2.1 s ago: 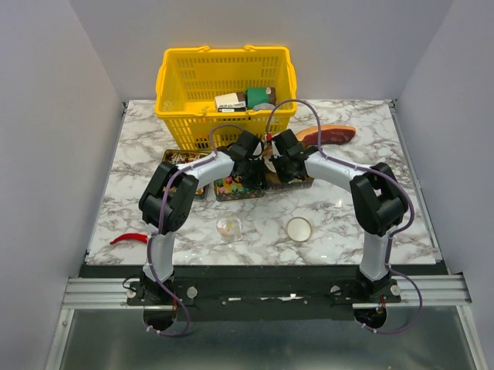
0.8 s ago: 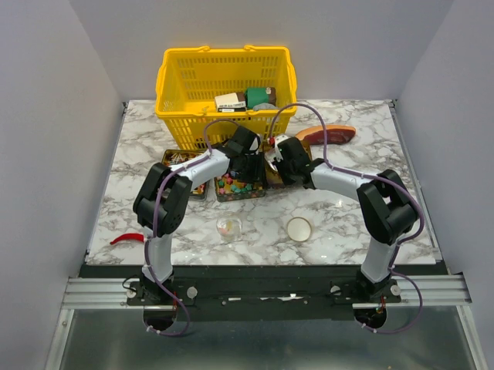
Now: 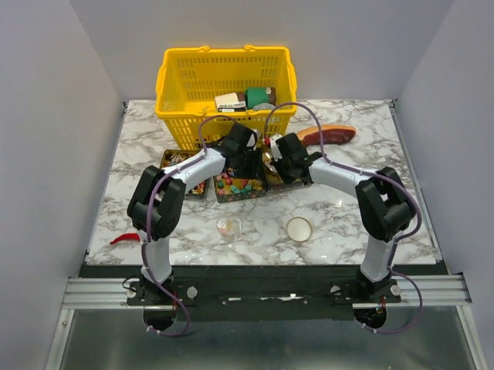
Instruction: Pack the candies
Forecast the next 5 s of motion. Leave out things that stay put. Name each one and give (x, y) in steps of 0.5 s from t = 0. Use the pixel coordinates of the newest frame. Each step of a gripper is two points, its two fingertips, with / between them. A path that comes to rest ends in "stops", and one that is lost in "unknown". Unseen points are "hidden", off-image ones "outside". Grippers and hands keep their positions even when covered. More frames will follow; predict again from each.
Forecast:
metal scoop: (270, 160) (273, 155) (271, 160) (249, 207) (243, 222) (243, 229) (244, 229) (243, 226) (244, 219) (246, 190) (247, 170)
robot's left gripper: (252, 179)/(263, 179) (247, 169)/(259, 169) (214, 165)/(229, 163) (204, 173)/(221, 171) (202, 172)/(219, 169) (201, 171)/(218, 168) (200, 171)/(217, 168) (201, 171)/(218, 168) (201, 170)/(218, 167) (218, 161)/(235, 161) (235, 166)/(245, 169)
robot's right gripper: (283, 178)/(284, 177) (288, 173)/(289, 173) (285, 182)/(286, 182) (268, 225)/(269, 225) (267, 235)/(267, 234) (266, 241)/(266, 240) (267, 241)/(267, 240) (264, 240)/(265, 239) (265, 229)/(266, 228) (270, 204)/(271, 203) (269, 185)/(270, 184)

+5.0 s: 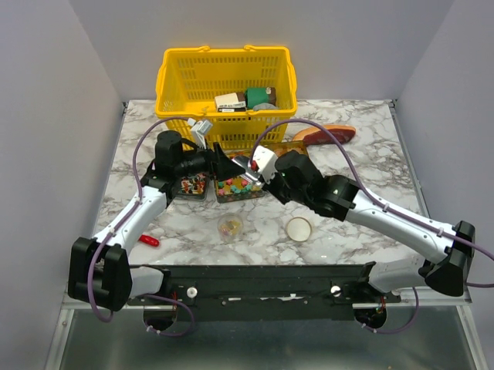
metal scoop: (247, 170) (253, 172) (256, 170) (250, 160) (256, 176) (252, 177) (248, 176) (244, 173) (242, 171) (240, 172) (237, 173)
robot's left gripper: (235, 166)/(245, 169) (232, 165)/(242, 166) (226, 160)/(241, 159) (189, 167)/(209, 160) (187, 181)/(201, 177) (192, 188)/(203, 184) (202, 187)/(212, 184) (201, 187)/(211, 184) (197, 171)/(209, 167) (209, 177)/(211, 177) (213, 176)/(213, 176)
robot's right gripper: (269, 185)/(270, 184) (273, 184)/(274, 183) (273, 178)/(274, 177) (263, 169)/(264, 168) (268, 180)/(269, 179) (265, 182)/(265, 182) (260, 180)/(261, 179) (255, 179)/(256, 178) (255, 182)/(256, 181) stops

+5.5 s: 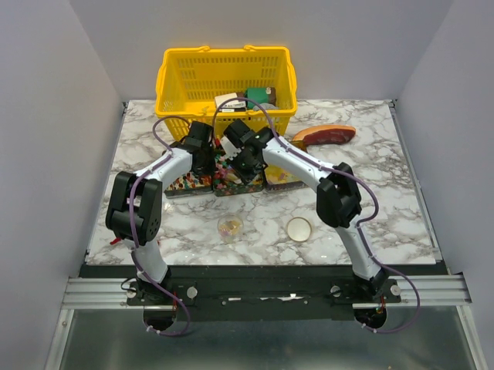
robot's left gripper: (215, 174)/(215, 174) (215, 174)/(215, 174) (216, 173)/(216, 173) (216, 173)/(216, 173) (219, 174)/(219, 174) (220, 174)/(220, 174) (220, 174)/(220, 174) (221, 174)/(221, 174) (221, 174)/(221, 174) (221, 184)/(226, 183) (214, 182)/(229, 178)
robot's right gripper: (246, 184)/(247, 183) (238, 184)/(239, 184) (238, 184)/(239, 183) (238, 183)/(239, 183) (250, 174)/(251, 173) (251, 172)/(252, 172) (248, 173)/(249, 172) (244, 174)/(244, 173) (245, 175)/(246, 175) (251, 178)/(252, 178) (252, 173)/(253, 172)

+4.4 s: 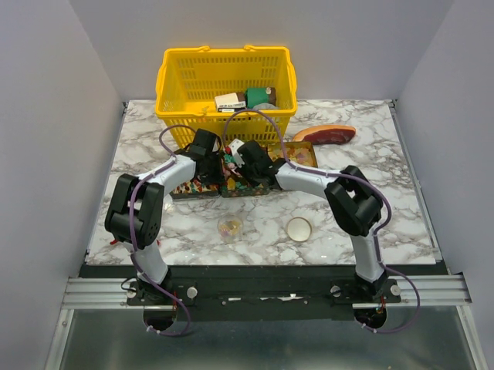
metal scoop: (232, 165) (237, 170) (241, 175) (245, 188) (246, 218) (246, 221) (246, 221) (246, 207) (246, 184) (247, 177) (252, 178)
robot's left gripper: (221, 183)/(225, 182) (216, 183)/(229, 181) (202, 169)/(224, 165) (188, 177)/(211, 171) (188, 175)/(211, 169) (187, 176)/(210, 169) (188, 176)/(210, 170) (190, 175)/(212, 169) (197, 176)/(219, 170) (204, 181)/(224, 175) (210, 185)/(224, 181)
robot's right gripper: (249, 178)/(250, 177) (251, 173)/(252, 173) (258, 173)/(259, 172) (266, 203)/(267, 202) (268, 231)/(269, 230) (268, 234)/(268, 233) (271, 234)/(272, 233) (271, 208)/(272, 207) (255, 178)/(256, 178) (247, 183)/(248, 183) (250, 185)/(251, 186)

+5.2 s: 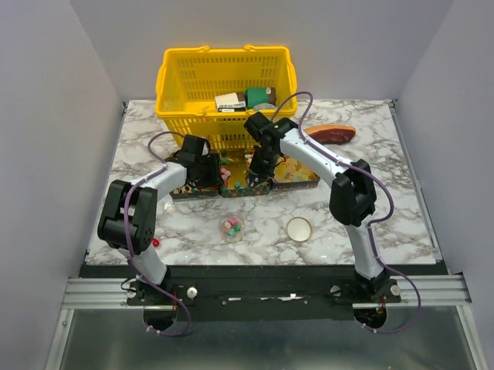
metal scoop: (254, 179) (255, 178) (256, 176) (258, 175) (263, 174) (271, 174) (270, 174) (263, 175) (255, 176) (249, 195) (243, 225)
tin of colourful star candies: (245, 172) (244, 171) (244, 171) (245, 170) (251, 169) (256, 171) stops
tin of yellow gummy candies: (293, 165) (293, 165) (293, 165) (294, 165) (300, 164) (307, 164) stops
robot's left gripper: (213, 185)/(223, 182) (219, 183)/(221, 182) (221, 181)/(221, 181) (219, 183)/(224, 182) (214, 184)/(230, 181) (210, 183)/(231, 179) (208, 182)/(229, 177) (206, 181)/(227, 177) (204, 176)/(225, 171) (196, 174)/(218, 168) (194, 174)/(216, 167)
robot's right gripper: (252, 186)/(253, 186) (252, 183)/(253, 183) (254, 180)/(255, 181) (257, 180)/(258, 180) (264, 180)/(265, 180) (274, 184)/(275, 183) (277, 183)/(278, 183) (280, 183)/(281, 183) (273, 191)/(274, 190) (268, 217)/(269, 216) (265, 239)/(266, 238)

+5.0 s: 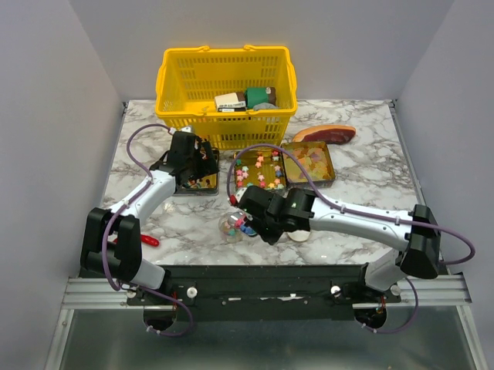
metal scoop: (243, 225) (243, 231) (247, 233) (245, 224) (234, 197) (230, 186) (227, 184) (225, 182) (226, 175) (229, 179) (232, 187)
tin of lollipops: (194, 171) (194, 171) (194, 171) (194, 171) (194, 171) (199, 170) (209, 168) (213, 169) (214, 169) (216, 172) (219, 178)
robot's left gripper: (194, 174)/(216, 167) (193, 174)/(215, 167) (191, 173)/(213, 166) (158, 171)/(179, 159) (165, 179)/(173, 174) (172, 180)/(177, 176) (190, 180)/(195, 178) (191, 183)/(196, 181) (194, 184)/(194, 184) (195, 188)/(195, 188) (197, 193)/(197, 193)
robot's right gripper: (265, 238)/(266, 237) (267, 242)/(267, 241) (272, 244)/(273, 243) (267, 237)/(268, 236) (253, 205)/(254, 204) (248, 204)/(249, 203) (245, 201)/(246, 201) (238, 197)/(240, 196) (244, 183)/(245, 182) (249, 187)/(250, 187) (255, 195)/(255, 194)

